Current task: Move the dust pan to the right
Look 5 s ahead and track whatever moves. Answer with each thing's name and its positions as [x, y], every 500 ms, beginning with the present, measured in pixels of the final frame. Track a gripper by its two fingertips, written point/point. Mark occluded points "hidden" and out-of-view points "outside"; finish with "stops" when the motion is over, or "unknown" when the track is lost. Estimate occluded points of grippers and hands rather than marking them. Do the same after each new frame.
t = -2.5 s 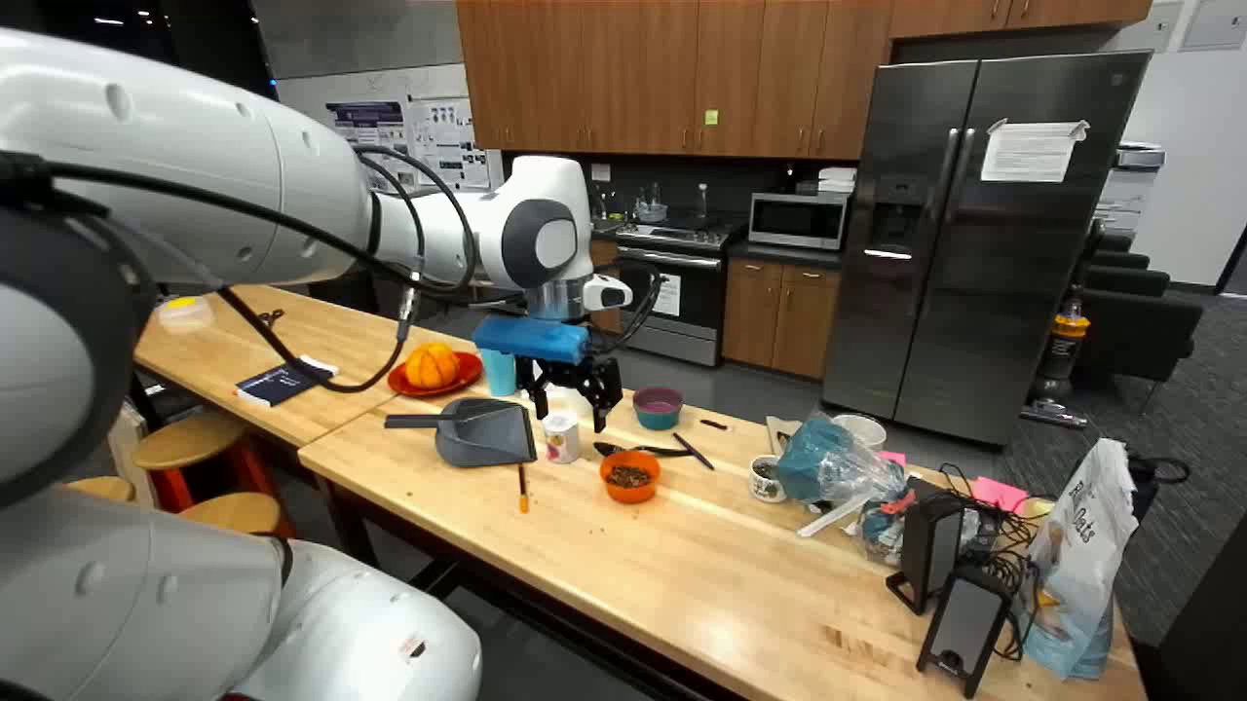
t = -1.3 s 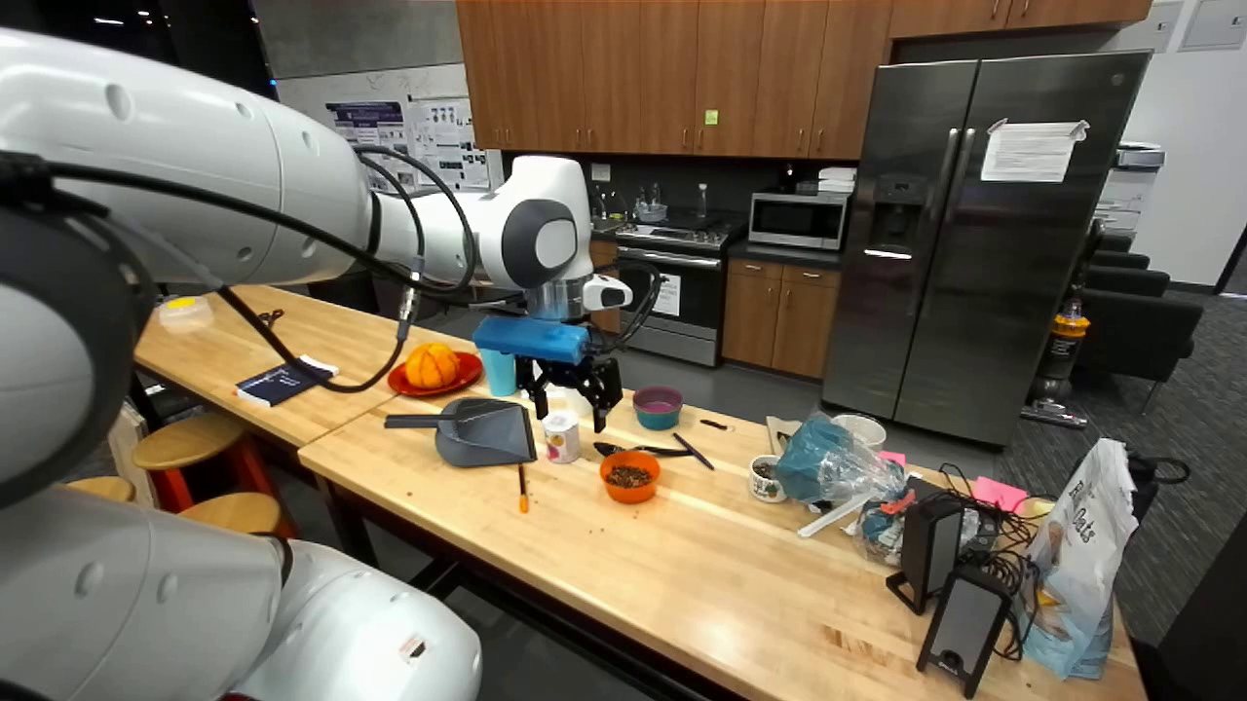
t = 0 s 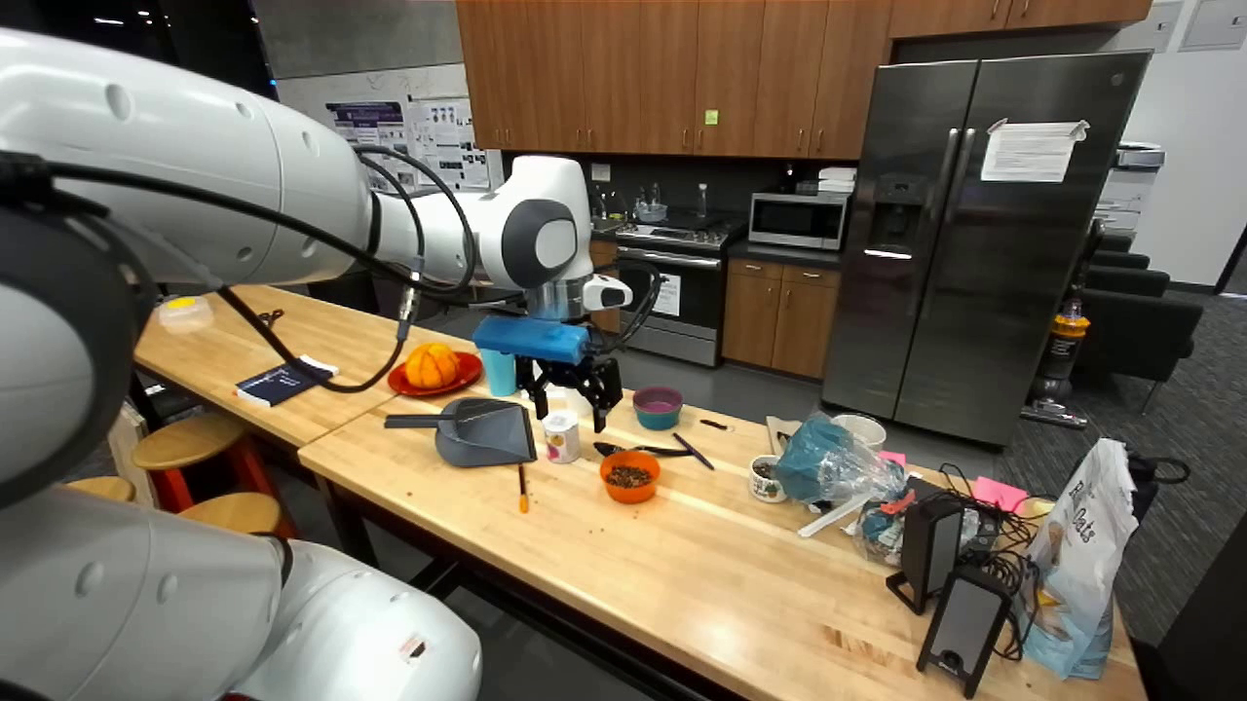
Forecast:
gripper: [598, 431]/[545, 419] [598, 431]/[545, 419] [598, 431]/[545, 419] [605, 426]/[552, 416] [643, 387]/[587, 389] [605, 397]/[554, 403] [585, 407]/[534, 414] [582, 406]/[532, 414] [557, 383]/[514, 401] [516, 378]/[486, 399] [452, 382]/[430, 403]

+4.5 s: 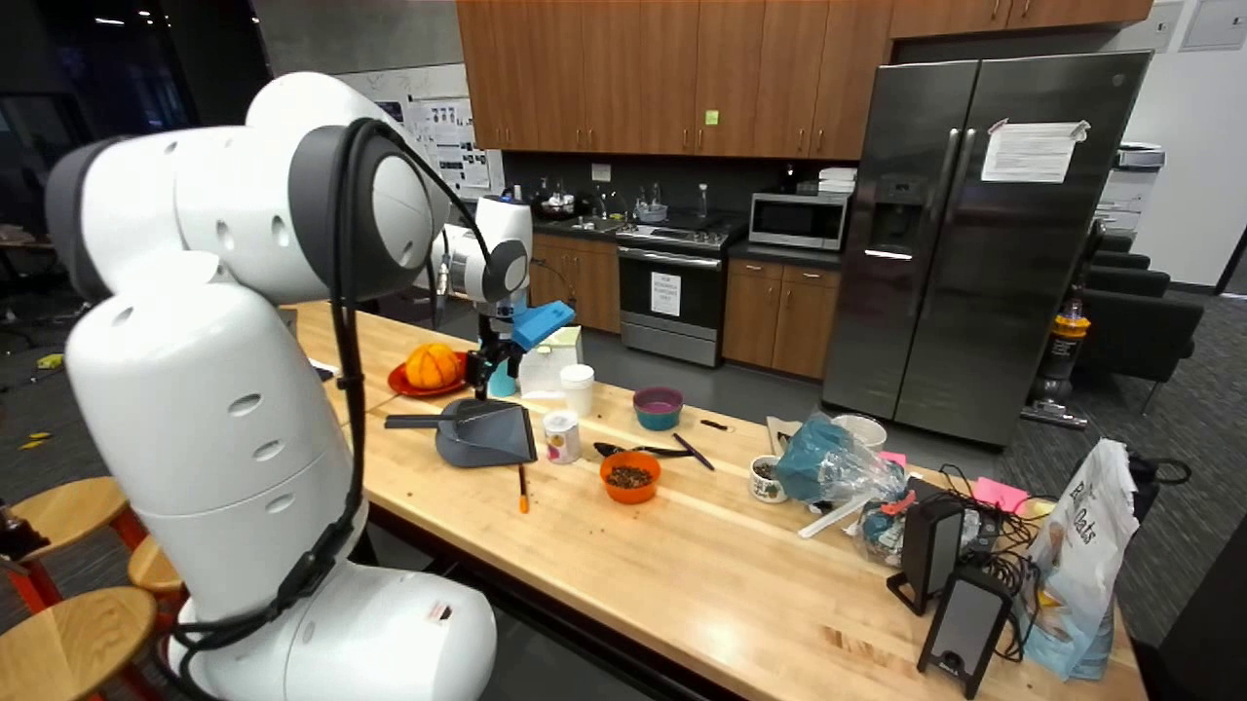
gripper: [512, 378]/[483, 399] [449, 383]/[427, 404] [448, 382]/[426, 403] [445, 384]/[424, 405] [423, 390]/[406, 412] [411, 400]/[403, 422] [406, 400]/[402, 421] [395, 406]/[391, 426] [388, 417]/[385, 436] [387, 424]/[384, 442] [381, 434]/[380, 440]

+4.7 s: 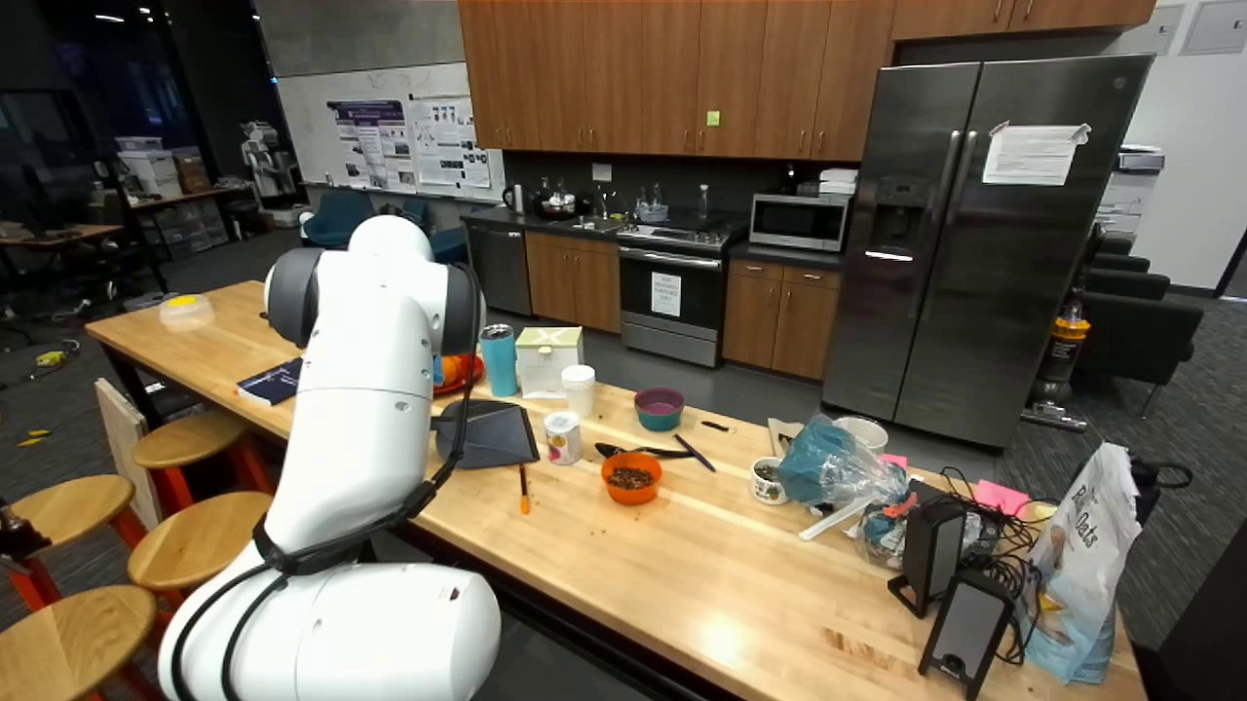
gray dust pan: [475, 430] [475, 430] [475, 430] [475, 430] [475, 430] [475, 430] [474, 434] [466, 435] [458, 436] stops
orange and black marker: [522, 487] [522, 487] [522, 487] [522, 487] [522, 487] [522, 487] [524, 516] stops

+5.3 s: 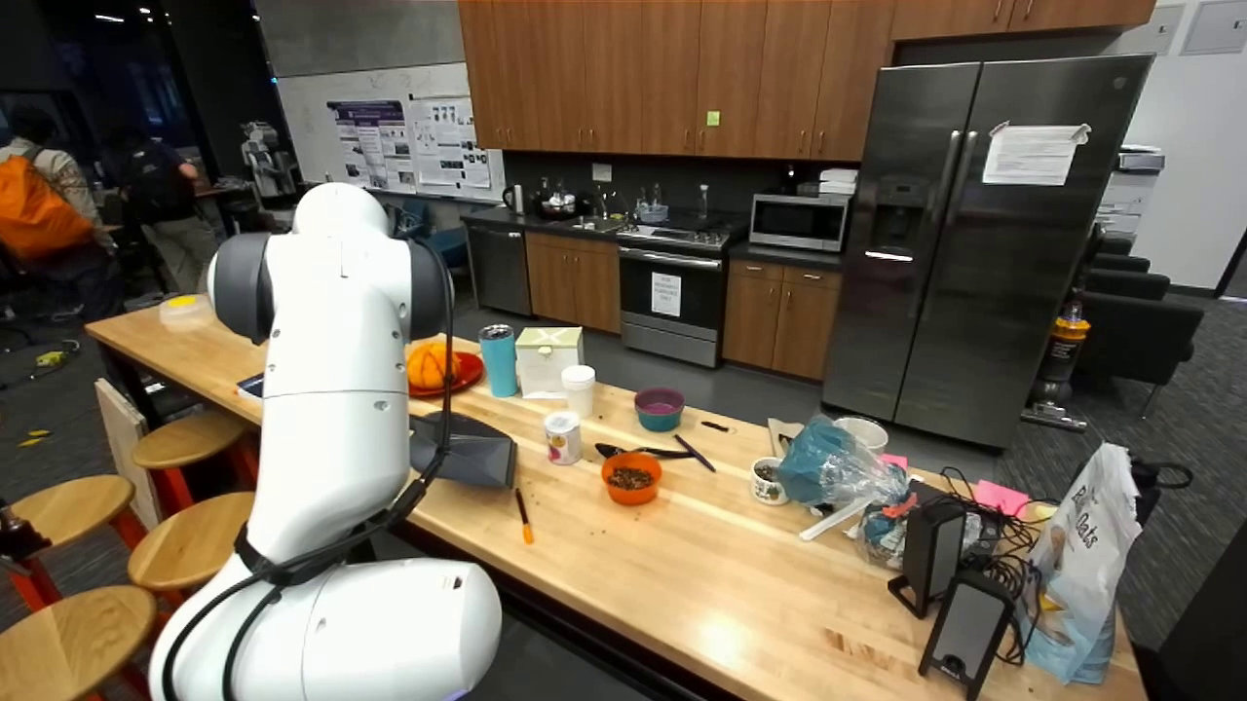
gray dust pan: [450, 444] [446, 446] [444, 446] [452, 434] [463, 425] [476, 425] [486, 436] [490, 477] [518, 500] [579, 496] [666, 456]
gripper: [384, 422]/[380, 426] [379, 420]/[374, 423] [375, 420]/[370, 423] [384, 408]/[378, 411] [394, 393]/[387, 396] [409, 384]/[400, 387] [424, 389]/[413, 393] [429, 416]/[415, 419] [447, 440]/[431, 445] [503, 427]/[490, 434] [585, 398]/[579, 408]

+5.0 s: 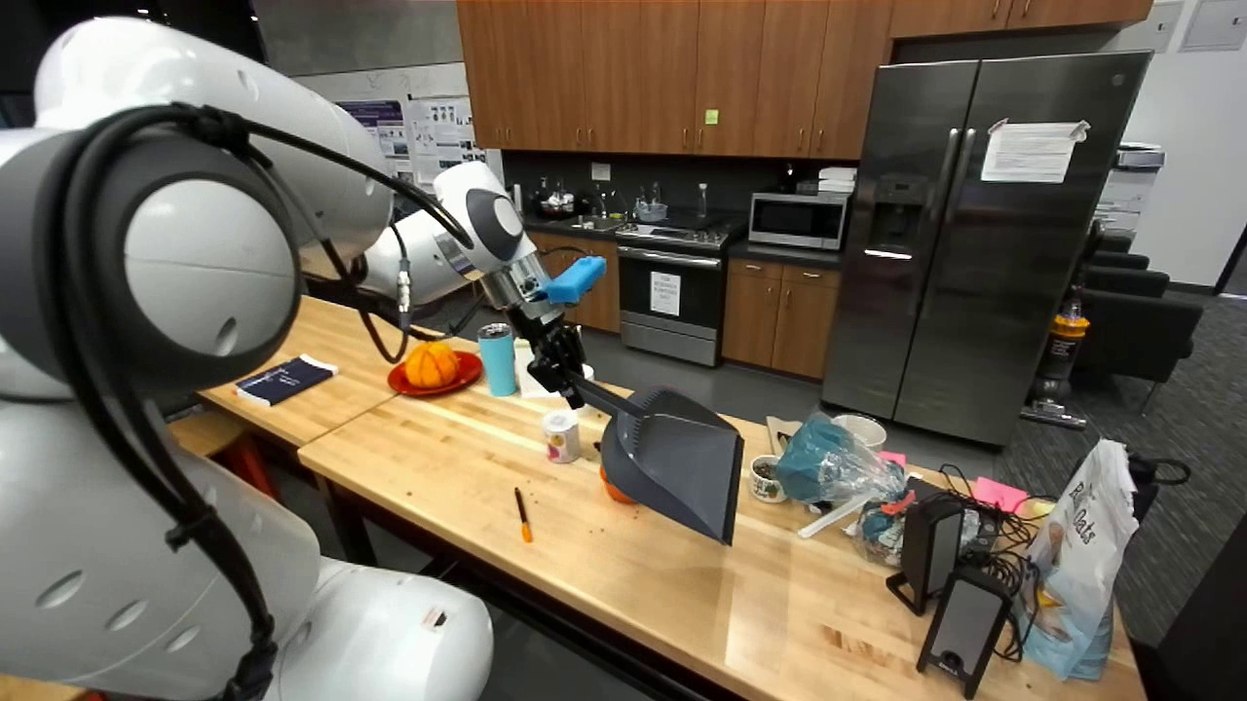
gray dust pan: [666, 456] [681, 454] [662, 464] [645, 490] [645, 518] [656, 541] [673, 553] [696, 552] [715, 542] [722, 553] [732, 559]
gripper: [585, 398]/[579, 408] [611, 400]/[609, 412] [594, 412]/[591, 423] [580, 433]/[576, 445] [574, 459]/[568, 471] [584, 478]/[577, 491] [597, 483]/[590, 496] [630, 478]/[624, 491] [643, 470]/[640, 481] [651, 483]/[648, 495] [655, 492]/[652, 503]

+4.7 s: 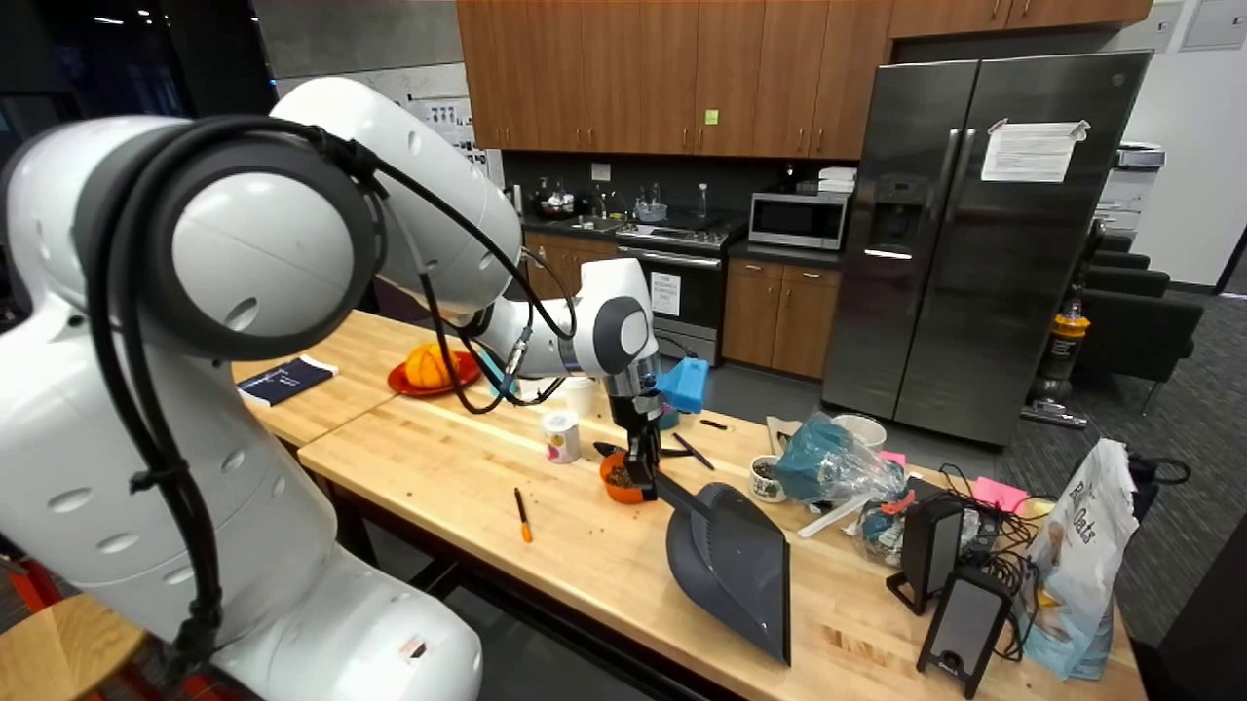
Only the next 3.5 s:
gray dust pan: [727, 557] [734, 561] [752, 573] [770, 587] stops
gripper: [654, 487]/[651, 499] [657, 494]/[654, 506] [677, 509]/[673, 520] [680, 519]/[676, 531] [675, 520]/[669, 537] [670, 513]/[658, 546] [657, 460]/[647, 492] [561, 369]/[554, 397]

